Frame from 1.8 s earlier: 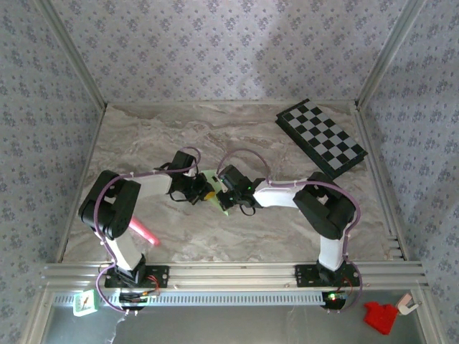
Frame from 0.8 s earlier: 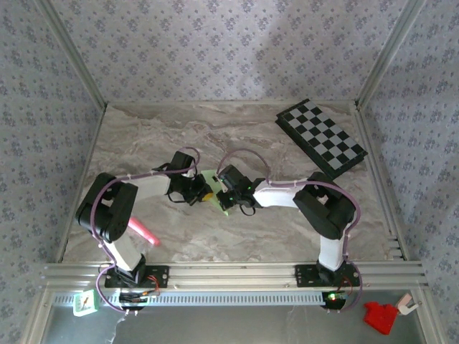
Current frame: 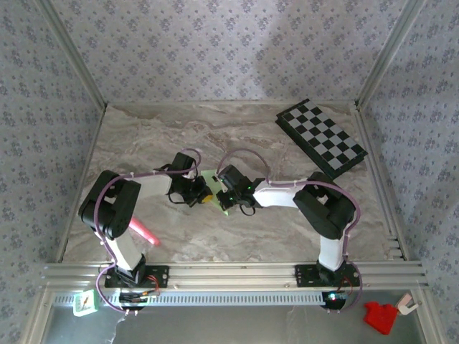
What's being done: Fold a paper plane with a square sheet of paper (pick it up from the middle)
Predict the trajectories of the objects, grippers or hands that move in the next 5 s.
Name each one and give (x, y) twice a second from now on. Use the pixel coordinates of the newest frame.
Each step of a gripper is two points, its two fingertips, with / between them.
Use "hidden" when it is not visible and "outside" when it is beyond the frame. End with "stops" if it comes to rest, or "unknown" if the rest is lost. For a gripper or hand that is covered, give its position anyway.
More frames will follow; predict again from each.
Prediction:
robot's right gripper: (221, 198)/(222, 197) (221, 198)/(222, 197) (221, 198)/(223, 197) (221, 192)/(227, 190) (218, 201)/(219, 201) (218, 206)/(219, 205) (218, 207)/(220, 207) (219, 207)/(221, 207) (223, 210)/(224, 209) (226, 212)/(227, 212) (228, 214)/(229, 214)

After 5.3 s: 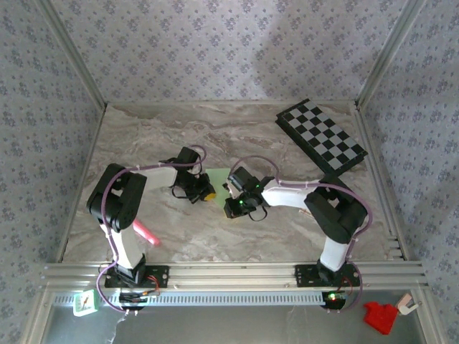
robot's left gripper: (213, 197)/(214, 197) (215, 197)/(215, 197) (215, 196)/(215, 196) (214, 197)/(215, 197) (218, 199)/(218, 198) (217, 198)/(217, 197) (204, 188)/(205, 188) (192, 176)/(195, 175) (201, 186)/(205, 183) (207, 189)/(210, 185) (207, 193)/(211, 189)
robot's right gripper: (228, 214)/(229, 214) (225, 206)/(227, 206) (225, 209)/(227, 209) (225, 209)/(227, 209) (226, 209)/(227, 209) (227, 210)/(228, 210) (226, 208)/(228, 208) (227, 209)/(230, 208) (224, 196)/(228, 195) stops

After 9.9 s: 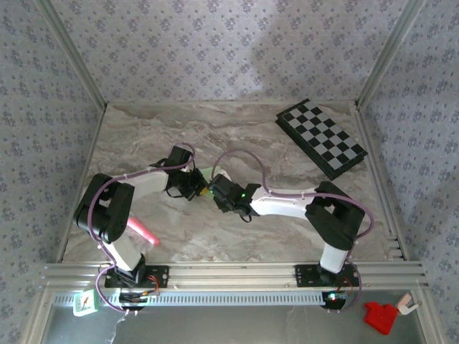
robot's left gripper: (208, 189)/(208, 189) (208, 188)/(208, 187) (207, 188)/(208, 186) (193, 179)/(197, 173) (200, 189)/(204, 185) (207, 190)/(210, 187) stops

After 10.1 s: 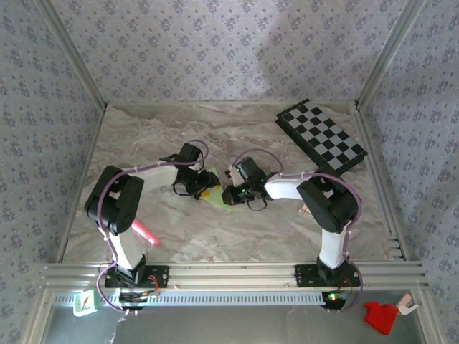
robot's left gripper: (208, 194)/(218, 187) (206, 186)/(213, 180) (215, 186)/(218, 183) (216, 187)/(218, 184) (215, 186)/(218, 183) (217, 185)/(220, 182) stops

